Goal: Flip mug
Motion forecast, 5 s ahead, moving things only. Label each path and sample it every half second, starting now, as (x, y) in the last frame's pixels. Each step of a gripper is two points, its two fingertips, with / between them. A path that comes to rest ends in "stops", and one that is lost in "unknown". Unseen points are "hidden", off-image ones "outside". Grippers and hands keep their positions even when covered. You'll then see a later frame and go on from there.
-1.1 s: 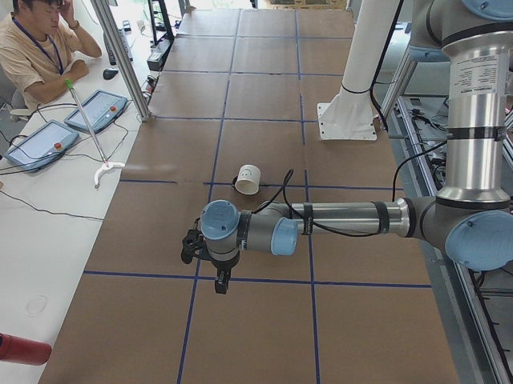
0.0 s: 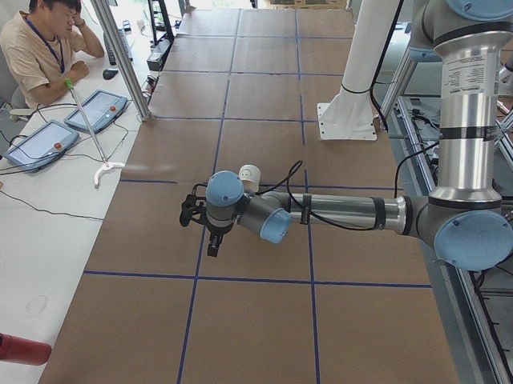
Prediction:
white mug with black handle: (248, 179) (248, 179) (248, 179) (248, 179) (248, 179) (248, 179) (247, 162) (245, 141) (242, 124) (241, 114) (245, 112)
black robot gripper: (212, 256)/(213, 252) (226, 242)/(227, 237) (240, 227)/(241, 222) (245, 213)/(245, 207) (247, 198)/(247, 192) (248, 183)/(248, 177) (247, 164)/(247, 159) (246, 144)/(246, 140) (241, 123)/(242, 119) (240, 109)/(241, 106) (243, 106)/(246, 103)

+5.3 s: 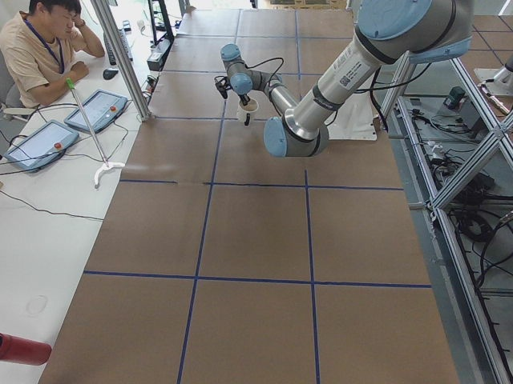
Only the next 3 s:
black robot gripper: (245, 105)/(248, 102) (244, 104)/(247, 101) (234, 133)/(236, 130) (217, 183)/(216, 180) (200, 234)/(197, 230) (209, 261)/(205, 258) (227, 280)/(224, 277)

